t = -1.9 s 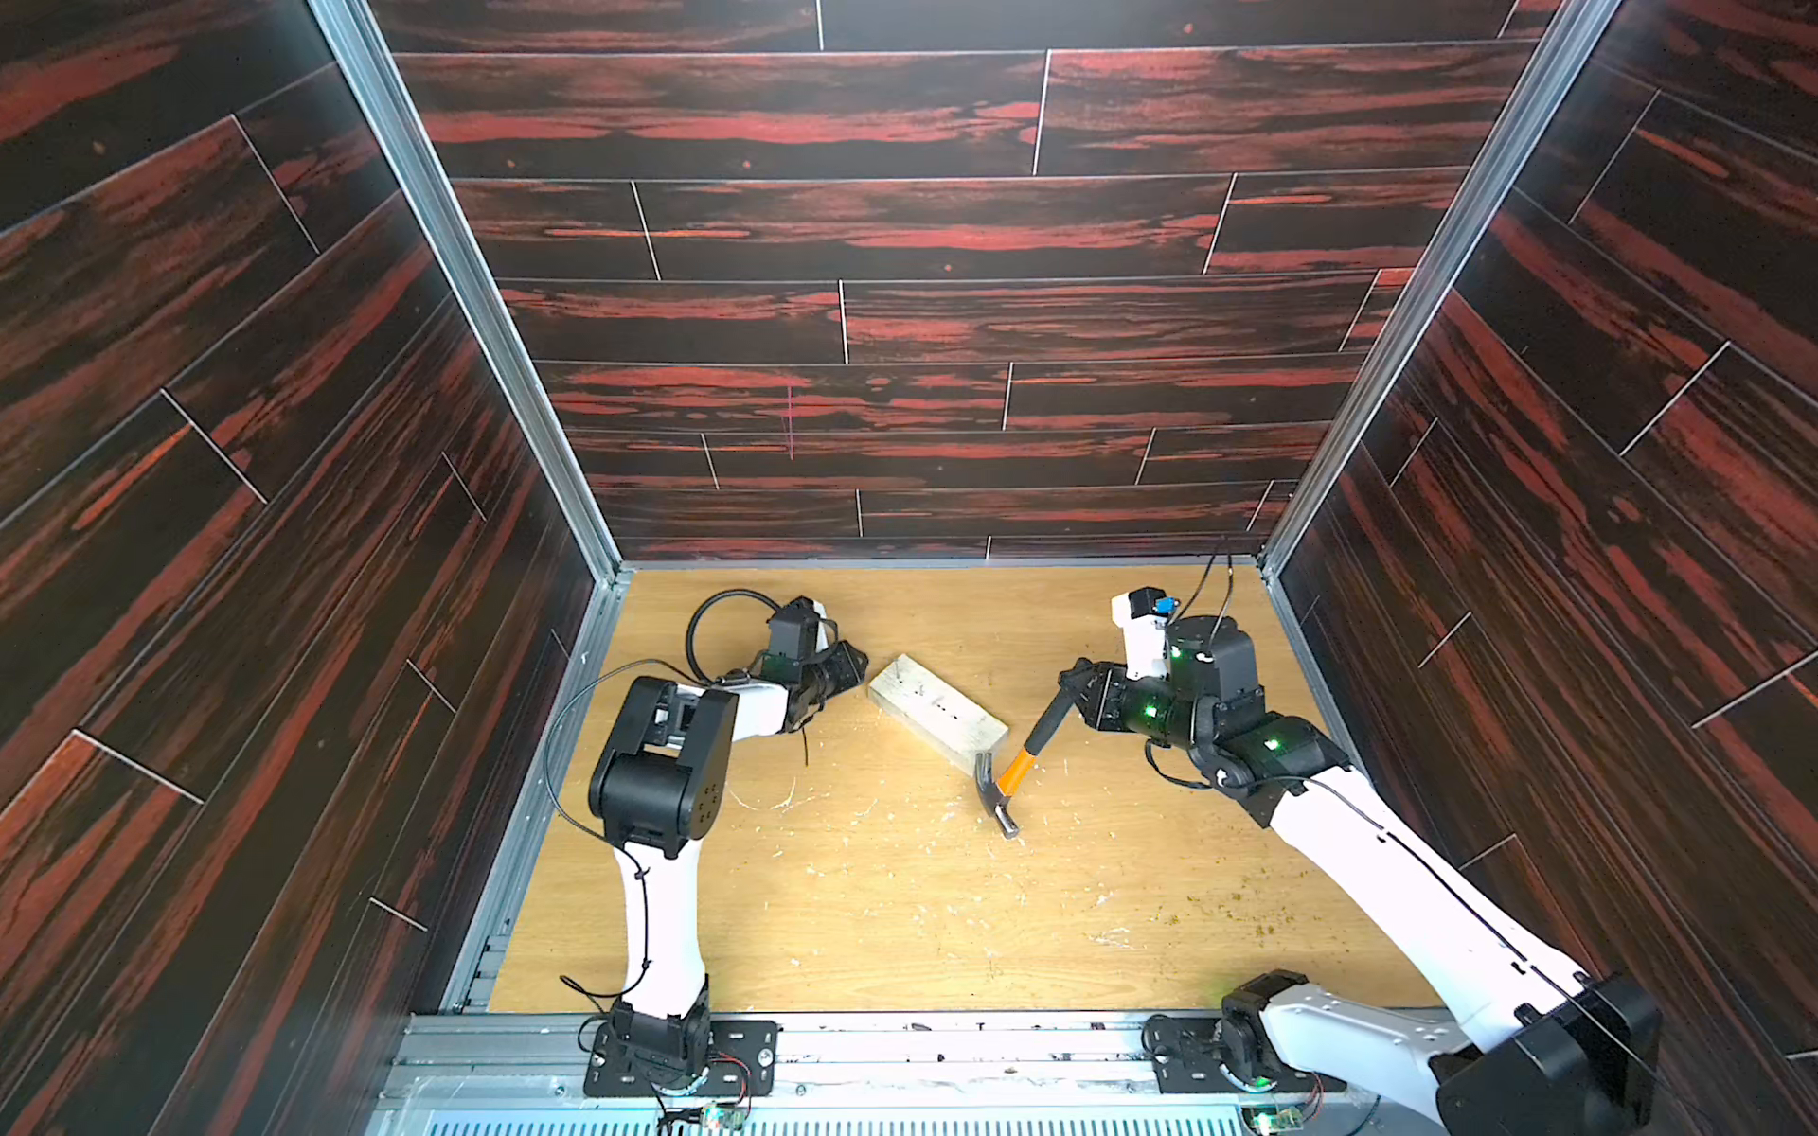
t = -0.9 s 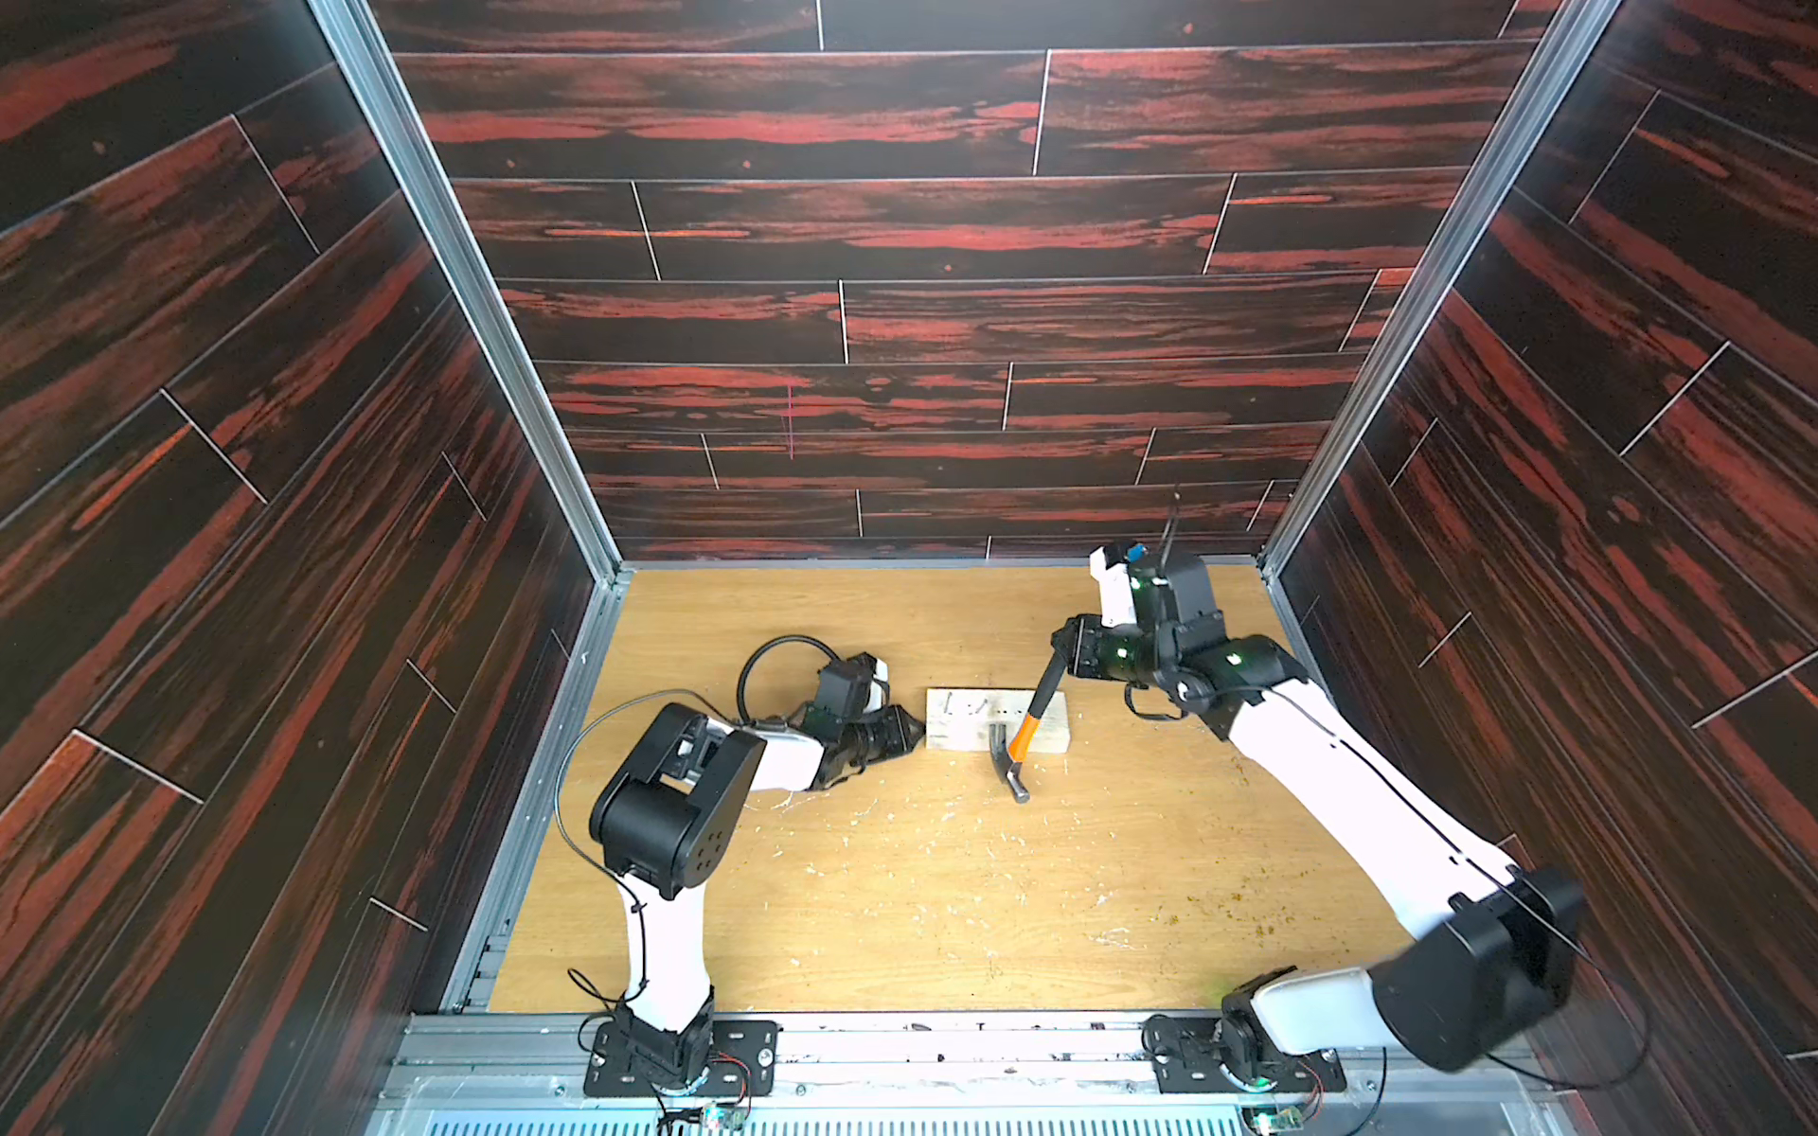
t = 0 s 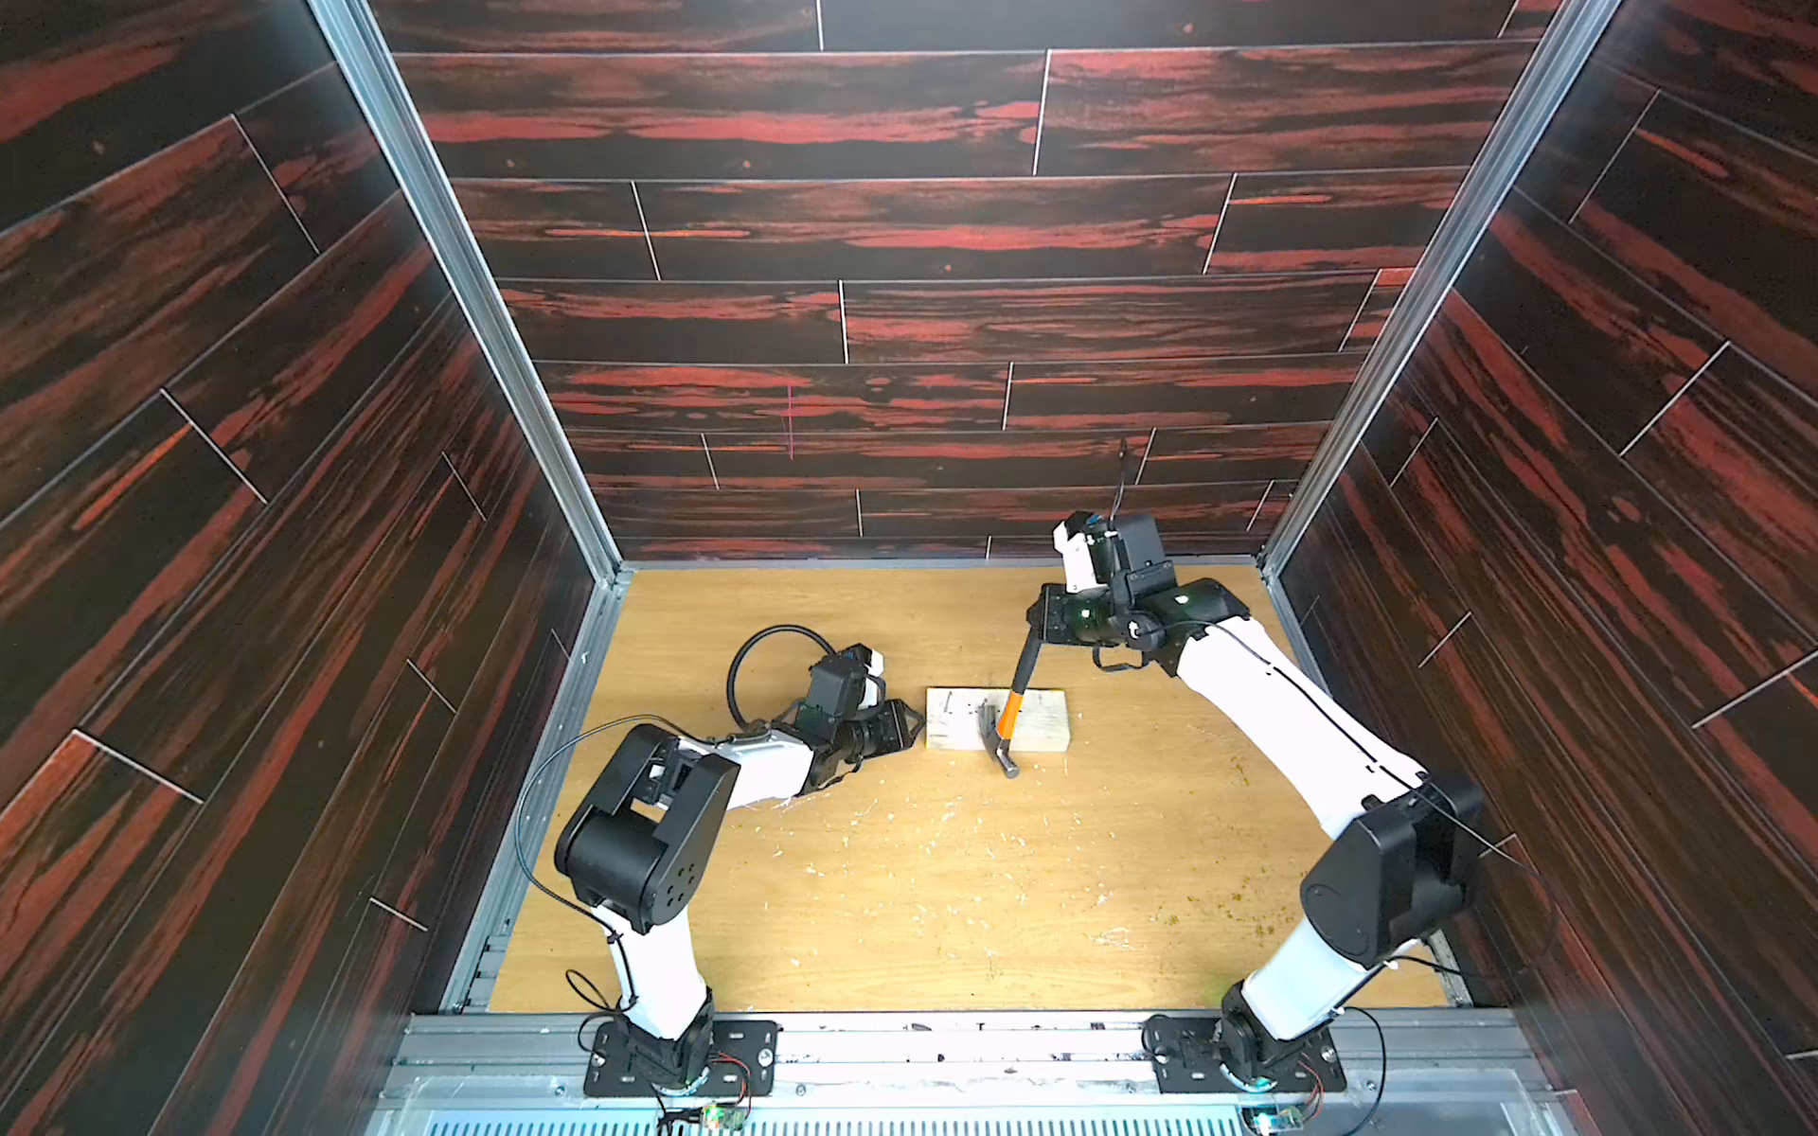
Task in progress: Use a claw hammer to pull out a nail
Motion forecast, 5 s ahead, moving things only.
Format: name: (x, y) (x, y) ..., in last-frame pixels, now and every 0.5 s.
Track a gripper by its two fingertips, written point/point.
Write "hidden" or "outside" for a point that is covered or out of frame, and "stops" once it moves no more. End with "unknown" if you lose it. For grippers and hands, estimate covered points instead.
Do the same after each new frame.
claw hammer with orange and black handle: (1017, 687) (1012, 675) (1008, 664) (1007, 663) (1006, 662) (1006, 662) (986, 602) (1005, 634) (1024, 665) (1005, 688) (1003, 698)
thin dark nail: (988, 707) (985, 706) (983, 704) (983, 703) (983, 701) (983, 701) (954, 650) (963, 682) (971, 714) (940, 740) (926, 739)
robot's left gripper: (903, 726)/(923, 720) (911, 722)/(931, 717) (923, 725)/(943, 721) (928, 725)/(945, 720) (926, 721)/(949, 712) (925, 720)/(949, 707) (933, 712)/(953, 701) (917, 734)/(940, 721) (905, 680)/(935, 688) (919, 730)/(941, 753) (929, 737)/(932, 741)
robot's right gripper: (1030, 615)/(1041, 616) (1022, 600)/(1033, 602) (1020, 588)/(1031, 588) (1015, 593)/(1027, 592) (1012, 591)/(1023, 591) (1012, 592)/(1024, 592) (1011, 524)/(1023, 525) (1033, 546)/(1045, 547) (1058, 584)/(1069, 584) (1040, 603)/(1050, 603) (1031, 609)/(1040, 610)

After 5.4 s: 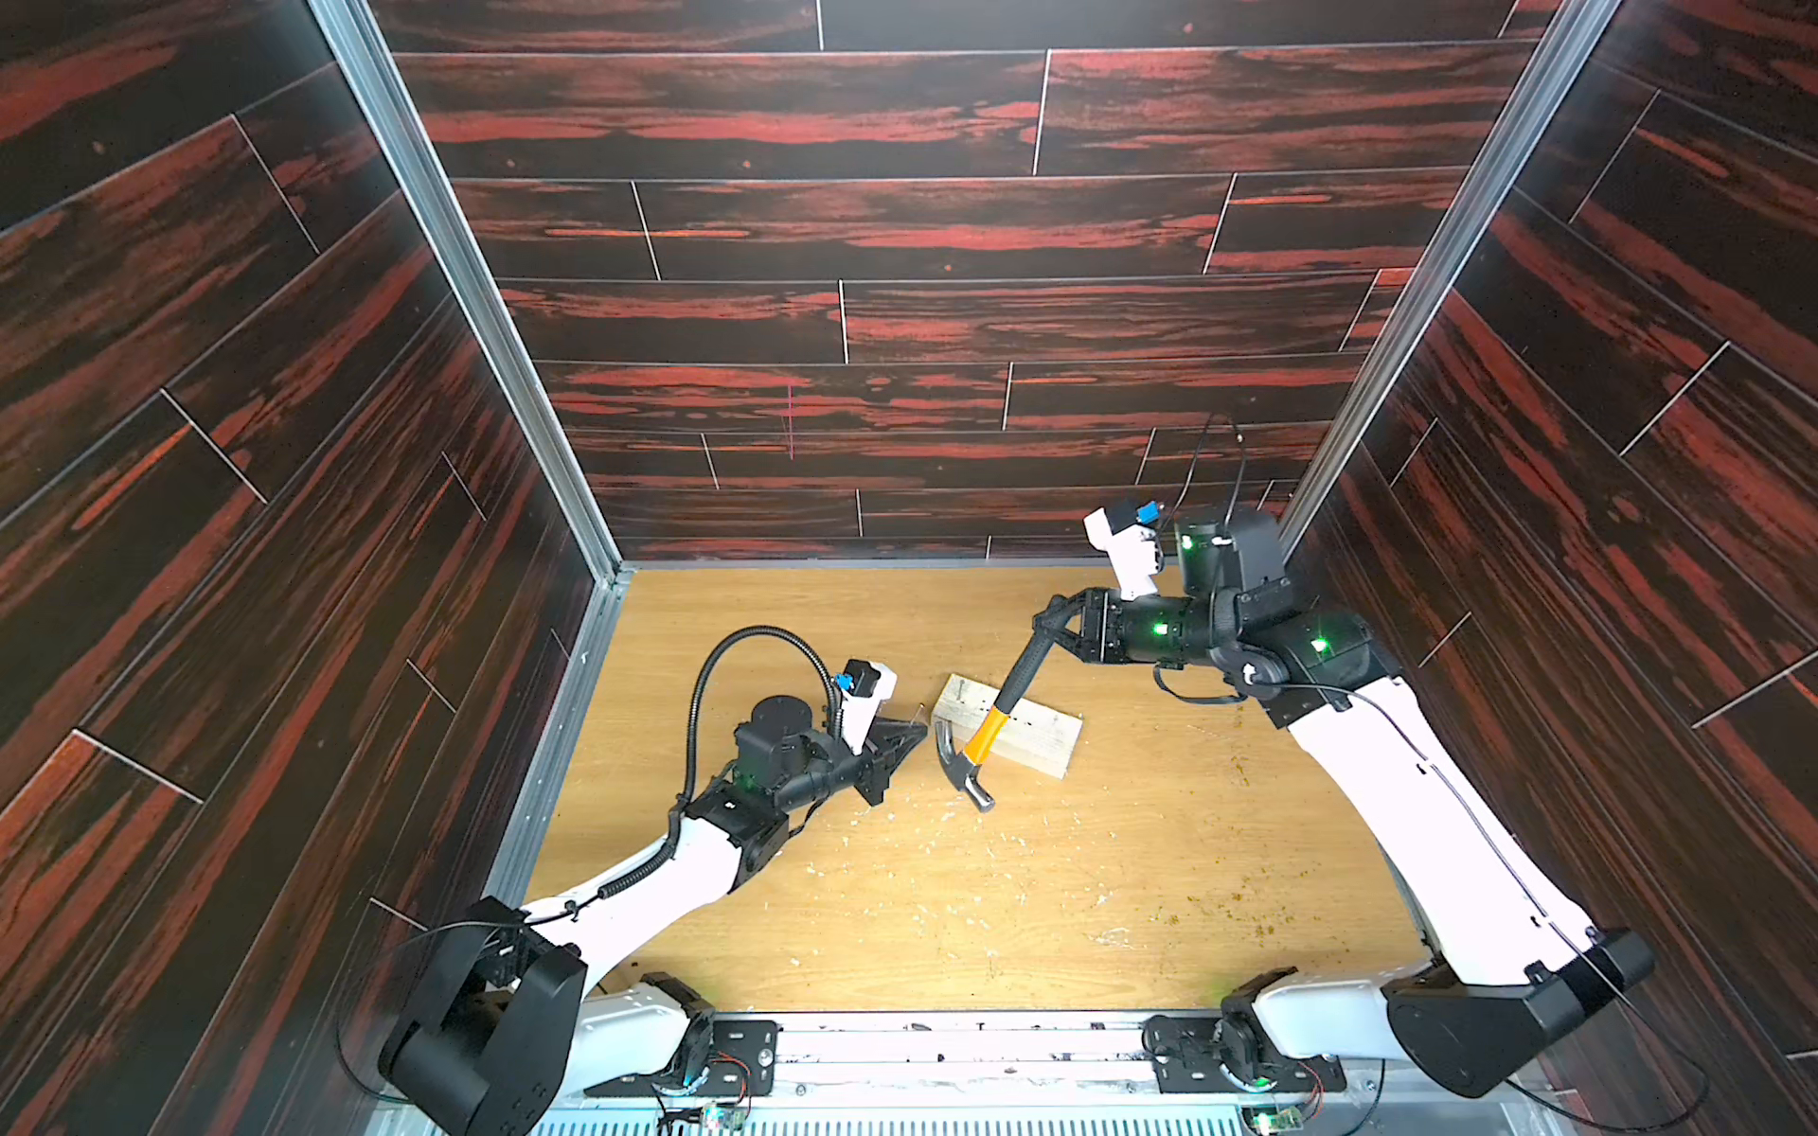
claw hammer with orange and black handle: (1006, 707) (1020, 714) (1005, 685) (1000, 667) (997, 667) (991, 662) (988, 643) (986, 638) (991, 640) (997, 625) (994, 656)
thin dark nail: (920, 736) (876, 723) (864, 733) (864, 733) (864, 733) (864, 733) (864, 733) (864, 733) (864, 733) hidden hidden
robot's left gripper: (924, 729)/(926, 730) (867, 696)/(870, 696) (852, 732)/(854, 731) (847, 732)/(861, 729) (860, 721)/(883, 715) (917, 707)/(935, 701) (922, 700)/(941, 694) (927, 699)/(946, 692) (934, 704)/(948, 699) (925, 711)/(941, 705) (903, 694)/(925, 698)
robot's right gripper: (1035, 623)/(1045, 623) (1045, 639)/(1056, 641) (1024, 610)/(1036, 612) (1019, 595)/(1030, 597) (1014, 596)/(1025, 598) (1009, 589)/(1021, 591) (1005, 571)/(1017, 573) (1000, 567)/(1011, 568) (1006, 574)/(1017, 575) (1017, 554)/(1030, 555) (1022, 578)/(1032, 579)

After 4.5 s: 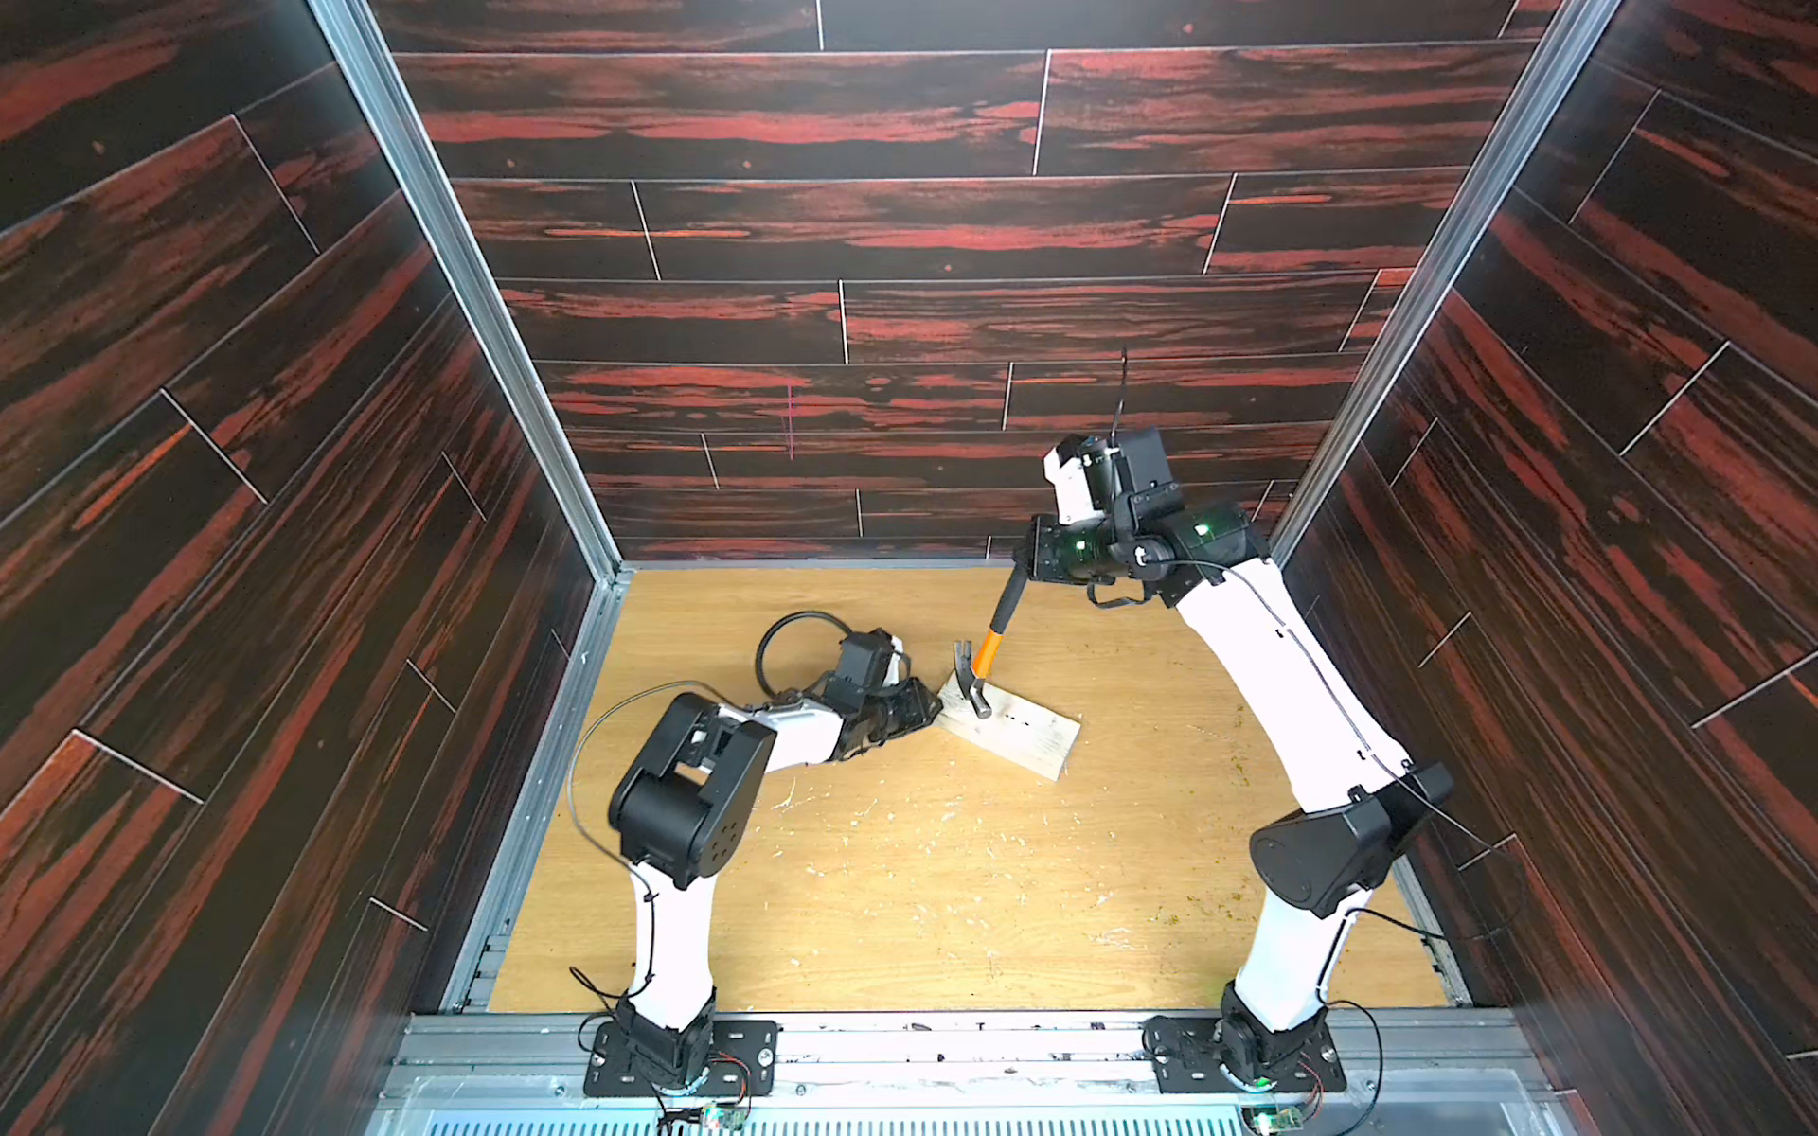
claw hammer with orange and black handle: (997, 625) (994, 656) (983, 665) (985, 674) (1024, 692) (1093, 714) (1133, 725) (1139, 729) (1156, 745) (1178, 774) (1189, 794)
robot's left gripper: (925, 711)/(941, 705) (903, 694)/(925, 698) (904, 716)/(923, 729) (920, 723)/(923, 725) (909, 719)/(923, 727) (953, 744)/(970, 759) (965, 782)/(979, 798) (966, 769)/(979, 784) (958, 757)/(976, 775) (798, 676)/(865, 679) (723, 689)/(796, 675)
robot's right gripper: (1017, 554)/(1030, 555) (1022, 578)/(1032, 579) (1014, 584)/(1024, 585) (1012, 603)/(1022, 604) (1046, 613)/(1057, 615) (1135, 650)/(1147, 654) (1186, 664)/(1197, 669) (1187, 670)/(1198, 675) (1210, 685)/(1221, 692) (1231, 716)/(1241, 724) (1245, 752)/(1266, 774)

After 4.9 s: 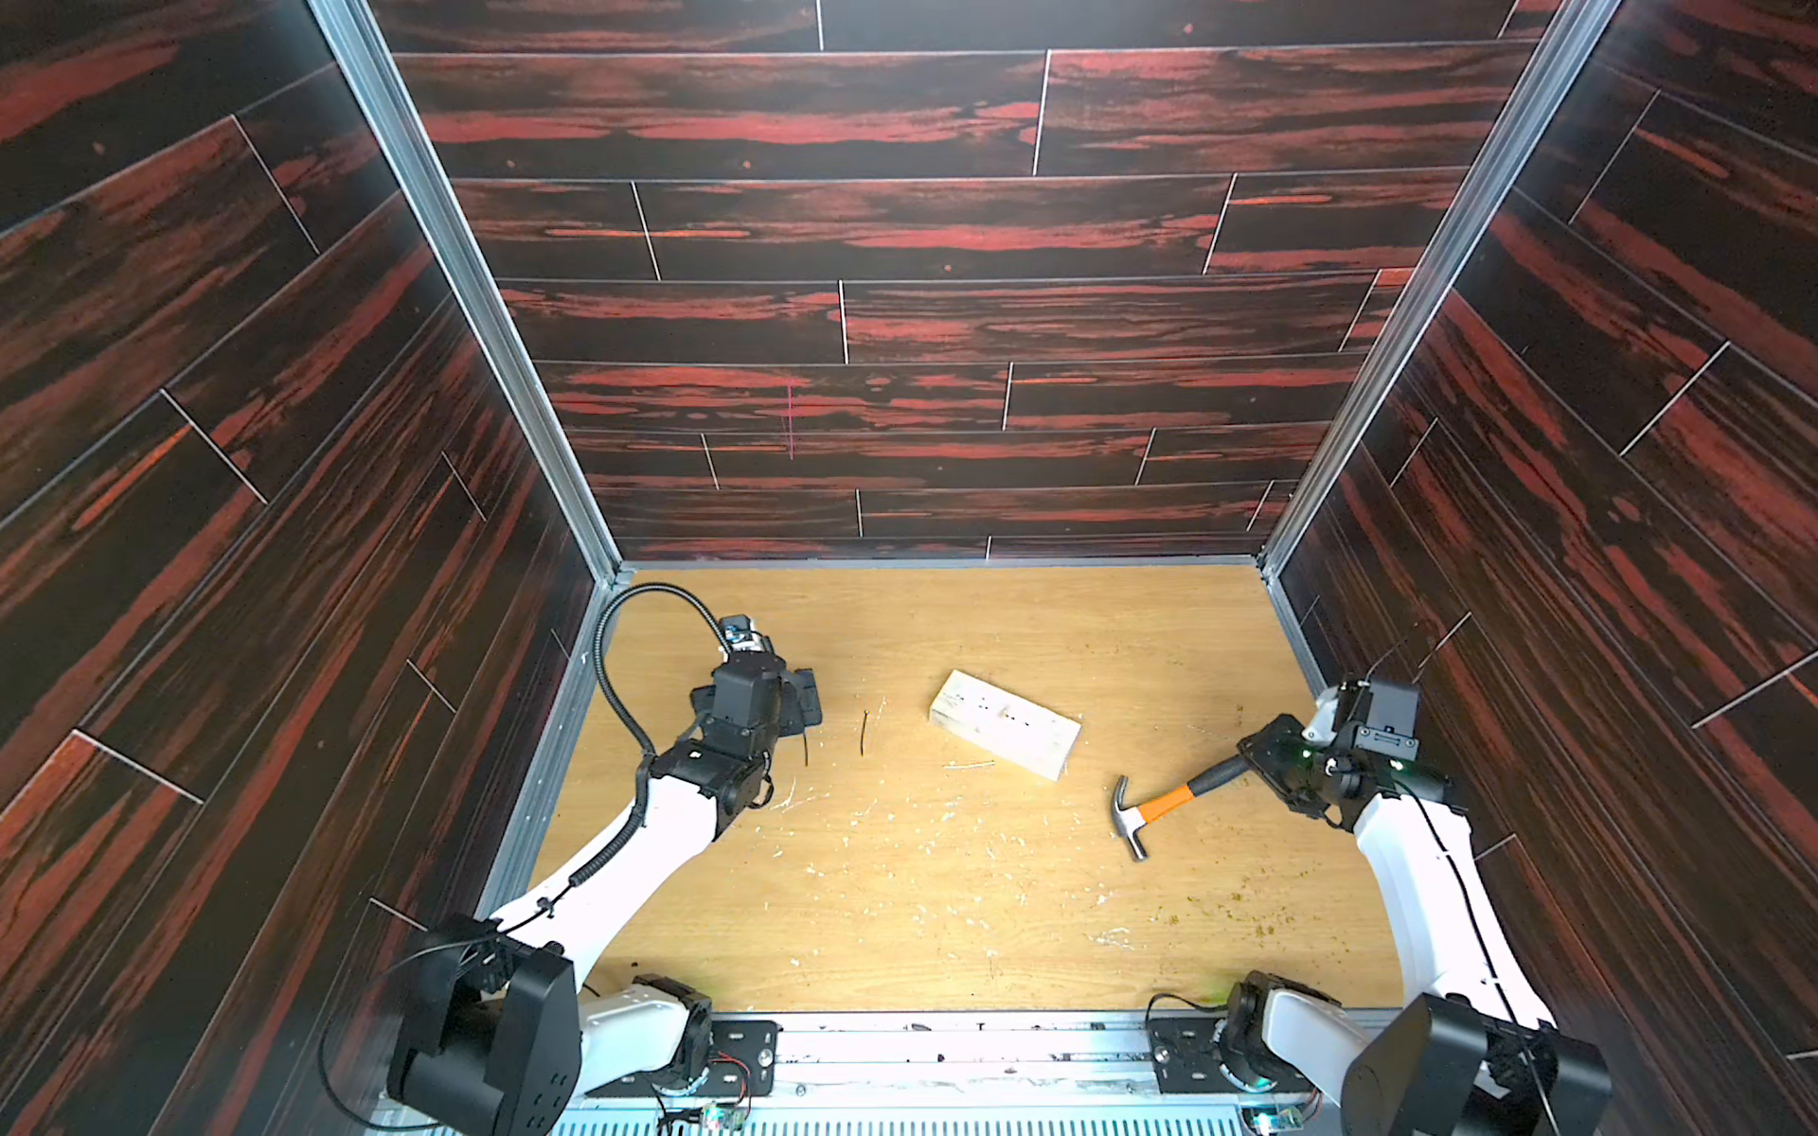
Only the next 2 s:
robot's left gripper: (730, 688)/(801, 676) (681, 701)/(753, 677) (624, 756)/(692, 733) (654, 724)/(721, 706) (662, 719)/(729, 705)
robot's right gripper: (1241, 744)/(1261, 765) (1241, 742)/(1278, 781) (1227, 721)/(1279, 757) (1171, 708)/(1237, 718) (1180, 697)/(1250, 707)

